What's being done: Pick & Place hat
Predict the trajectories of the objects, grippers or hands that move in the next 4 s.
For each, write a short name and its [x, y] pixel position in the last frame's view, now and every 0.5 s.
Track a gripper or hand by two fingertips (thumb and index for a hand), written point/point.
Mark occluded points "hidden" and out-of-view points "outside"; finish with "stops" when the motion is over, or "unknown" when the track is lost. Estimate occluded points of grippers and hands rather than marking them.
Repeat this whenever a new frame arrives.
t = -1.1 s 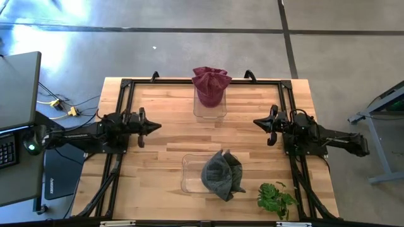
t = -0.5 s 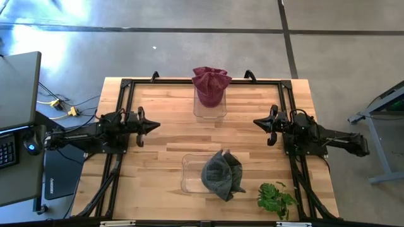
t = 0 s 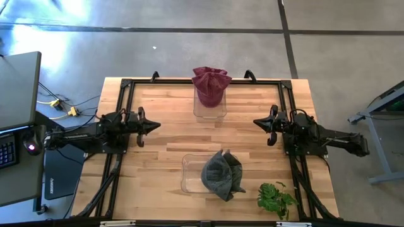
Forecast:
human hand: outside outside outside outside outside [1, 146]/[16, 139] [9, 143]/[22, 137] [16, 140]/[28, 135] [21, 137]/[32, 134]
robot's right gripper: [253, 121]/[253, 121] [254, 133]/[254, 133] stops

